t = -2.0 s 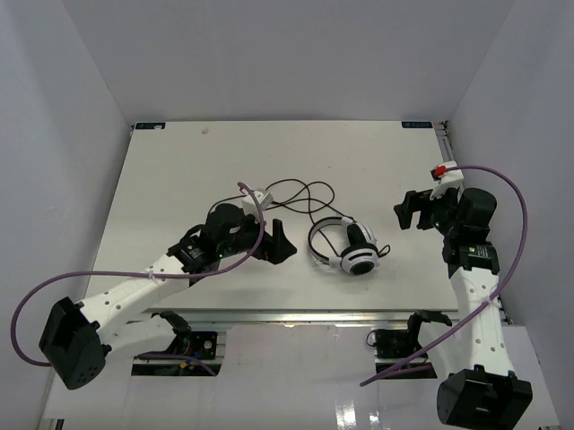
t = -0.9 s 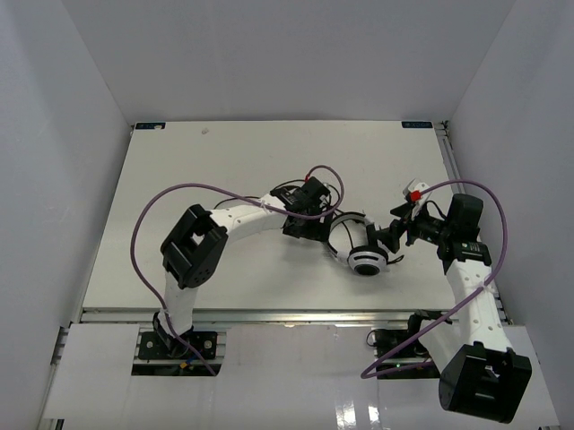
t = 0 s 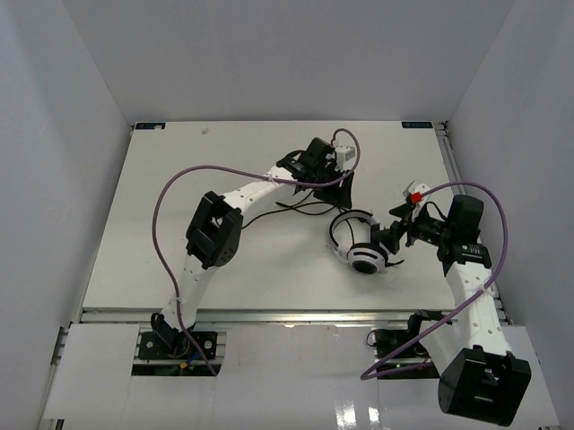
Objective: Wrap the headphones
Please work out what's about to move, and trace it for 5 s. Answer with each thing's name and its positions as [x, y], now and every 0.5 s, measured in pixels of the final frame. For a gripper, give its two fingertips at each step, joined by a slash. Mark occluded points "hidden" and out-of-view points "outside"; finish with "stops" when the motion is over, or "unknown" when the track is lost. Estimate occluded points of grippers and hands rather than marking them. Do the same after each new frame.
white and black headphones: [360, 243] [360, 243] [350, 244] [292, 196] [286, 188] [288, 145] [291, 103] [293, 124] [292, 161] [303, 197] [316, 214]
black headphone cable: [296, 203] [296, 203] [297, 203] [304, 212] [304, 212] [301, 207] [298, 202] [296, 208] [295, 213] [302, 215] [305, 213]
robot's left gripper: [337, 203]/[351, 208] [332, 222]/[340, 227] [336, 227]/[336, 227] [253, 182]/[253, 182] [250, 185]/[250, 185] [285, 171]/[285, 171] [284, 127]/[284, 127] [249, 92]/[249, 92] [252, 158]/[252, 158] [266, 184]/[266, 184] [291, 194]/[291, 194]
robot's right gripper: [372, 232]/[388, 211] [372, 232]/[389, 211] [375, 231]/[392, 211] [367, 229]/[376, 200] [334, 223]/[333, 191] [313, 222]/[311, 198] [283, 213]/[283, 212] [283, 188]/[283, 188] [331, 170]/[332, 170] [338, 164]/[338, 164] [328, 161]/[328, 161]

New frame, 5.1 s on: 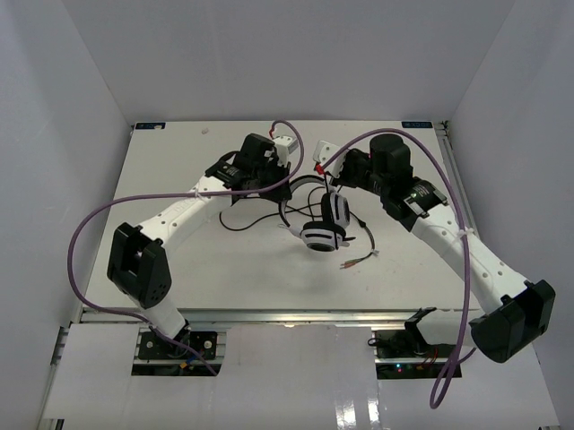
white and black headphones: [317, 216] [324, 207] [330, 178] [320, 123] [297, 70] [274, 89] [288, 154] [304, 192] [315, 161] [296, 79] [269, 115]
black headphone cable: [305, 213] [306, 212] [306, 205] [302, 197] [297, 191] [295, 196] [301, 208] [306, 208] [303, 199] [295, 177] [294, 186]
robot's left gripper: [291, 197]/[291, 197] [302, 186]/[302, 186] [311, 169]/[311, 169] [300, 121]/[300, 121] [257, 81]/[257, 81] [220, 93]/[220, 93] [257, 171]/[257, 171] [263, 174]/[263, 174] [294, 146]/[294, 146] [254, 86]/[254, 86] [209, 109]/[209, 109]
robot's right gripper: [329, 160]/[329, 159] [327, 171]/[333, 157] [322, 193]/[321, 176] [309, 221]/[304, 200] [298, 219]/[297, 219] [296, 197]/[296, 197] [315, 153]/[315, 153] [336, 155]/[338, 152] [303, 214]/[301, 203] [297, 226]/[296, 224] [292, 175]/[292, 174]

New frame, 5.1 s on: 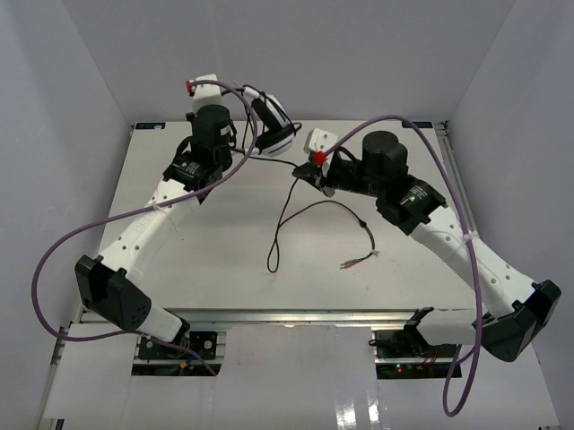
white and black headphones: [264, 123] [281, 128] [298, 133] [308, 124] [304, 143] [306, 180] [309, 208] [318, 166] [325, 119] [324, 73] [276, 109]
black headphone cable: [294, 188] [303, 183] [312, 179] [316, 165] [316, 173] [320, 194] [326, 209] [326, 182] [322, 153] [314, 127] [287, 153]
robot's left gripper: [211, 120]/[211, 120] [248, 170]/[248, 170] [277, 171]/[277, 171] [279, 108]/[279, 108] [219, 93]/[219, 93] [263, 185]/[263, 185] [278, 178]/[278, 178] [279, 162]/[279, 162] [300, 108]/[300, 108] [278, 81]/[278, 81] [213, 102]/[213, 102]
robot's right gripper: [293, 172]/[294, 171] [318, 159]/[318, 159] [307, 183]/[308, 179] [293, 220]/[291, 213] [289, 190]/[289, 189] [318, 168]/[318, 168] [331, 165]/[331, 165] [337, 163]/[337, 162] [296, 206]/[296, 203] [288, 243]/[288, 242] [294, 211]/[294, 210]

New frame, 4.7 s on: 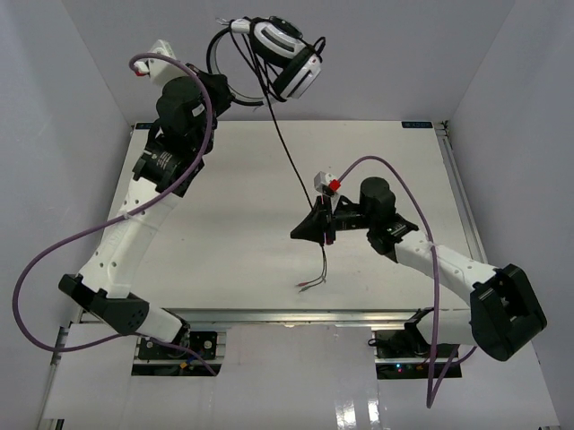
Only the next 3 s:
white and black headphones: [273, 61] [279, 152] [295, 194] [325, 165] [305, 117] [287, 162] [286, 187]
black headphone cable: [281, 134] [292, 170] [305, 185] [320, 170] [301, 128] [289, 171] [287, 196]
robot's left gripper: [223, 77]/[223, 77] [243, 161]/[243, 161] [259, 167]/[259, 167] [302, 140]/[302, 140] [270, 121]/[270, 121] [250, 207]/[250, 207] [252, 212]/[254, 210]
robot's right gripper: [290, 235]/[290, 234] [319, 170]/[319, 170] [336, 165]/[337, 164] [303, 205]/[303, 203] [310, 203]/[310, 203] [301, 225]/[301, 225] [299, 245]/[301, 241]

